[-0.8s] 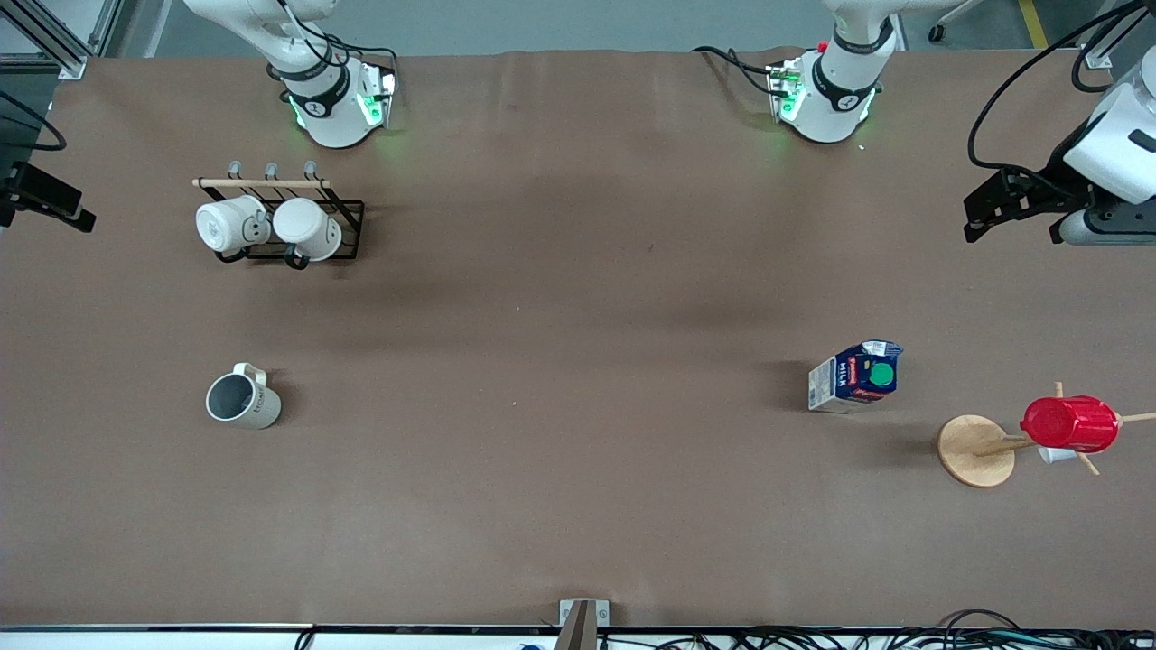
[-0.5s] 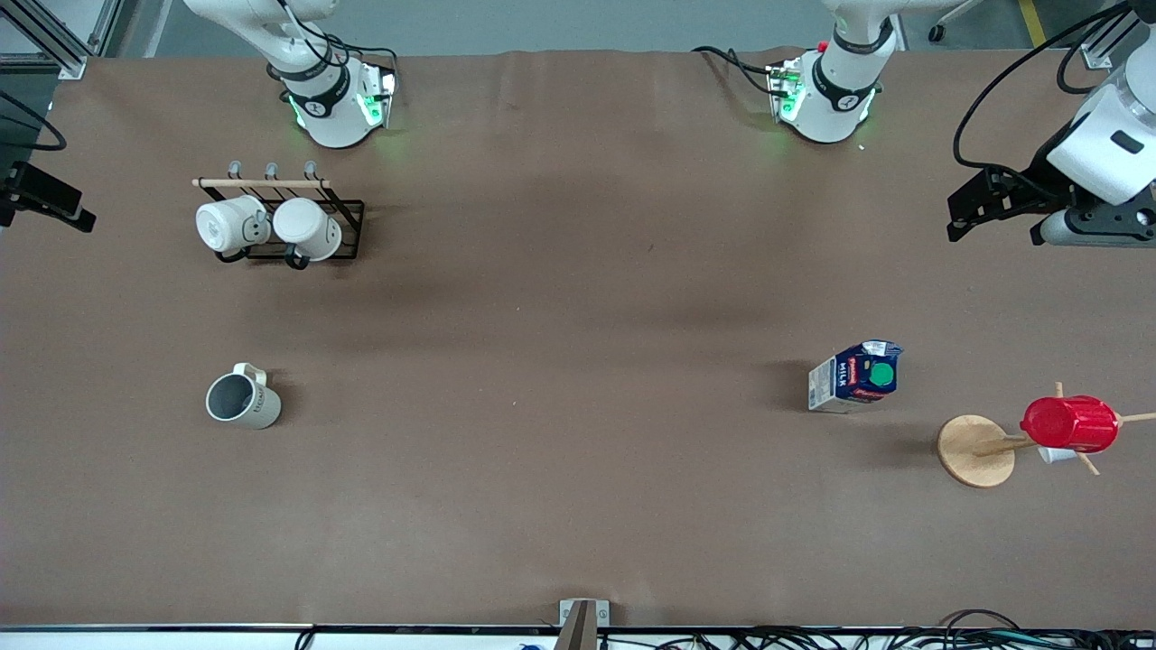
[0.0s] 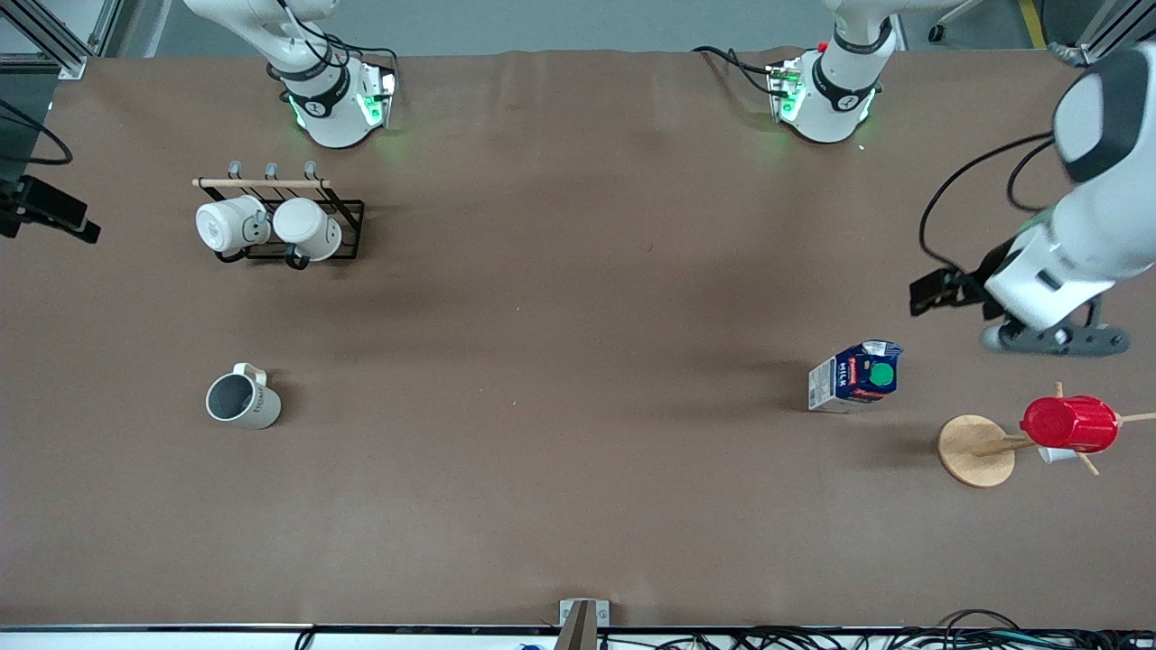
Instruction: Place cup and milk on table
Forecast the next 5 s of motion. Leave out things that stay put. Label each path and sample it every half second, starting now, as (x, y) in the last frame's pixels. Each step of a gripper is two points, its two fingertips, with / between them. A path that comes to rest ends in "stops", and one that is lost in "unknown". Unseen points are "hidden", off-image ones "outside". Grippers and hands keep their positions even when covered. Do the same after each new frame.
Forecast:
grey mug: (244, 397) (244, 397) (244, 397) (244, 397) (243, 397) (248, 394) (313, 386) (435, 376) (498, 369) (561, 362) (596, 356)
blue milk carton: (853, 377) (853, 377) (853, 377) (862, 370) (875, 352) (870, 342) (848, 343) (816, 345) (760, 349) (705, 353) (655, 358)
robot's left gripper: (915, 309)/(983, 313) (862, 364)/(919, 367) (849, 374)/(889, 377) (864, 372)/(884, 374) (884, 336)/(907, 338) (875, 335)/(899, 338) (857, 334)/(882, 337) (817, 335)/(841, 336) (741, 340)/(764, 339) (691, 340)/(713, 339) (651, 342)/(673, 340)
robot's right gripper: (21, 230)/(94, 235) (77, 331)/(141, 335) (140, 398)/(195, 395) (172, 405)/(224, 400) (200, 409)/(228, 407) (219, 402)/(222, 402) (273, 400)/(276, 399) (459, 367)/(462, 367) (551, 350)/(554, 350) (573, 350)/(580, 351) (555, 352)/(586, 356)

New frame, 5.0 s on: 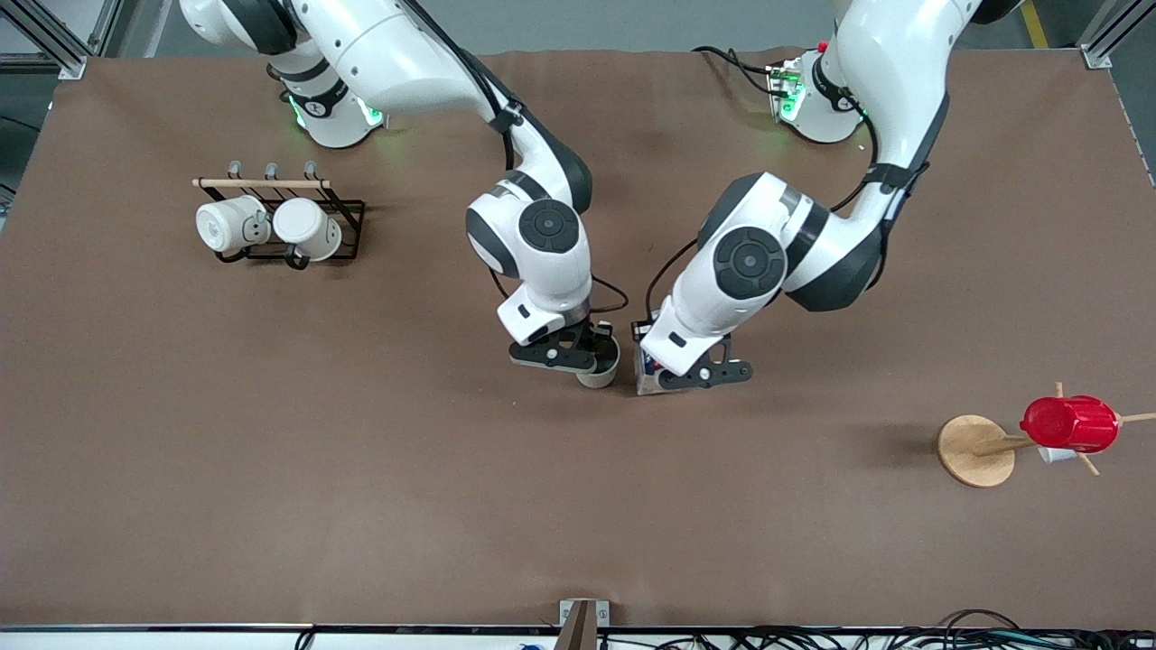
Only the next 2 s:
robot's left gripper: (653, 342)/(674, 340) (633, 343)/(664, 339) (697, 366)/(757, 355) (899, 329)/(976, 323) (953, 254)/(1031, 256)
robot's right gripper: (557, 352)/(587, 356) (394, 340)/(449, 350) (153, 311)/(216, 324) (7, 272)/(76, 282) (24, 283)/(92, 290)

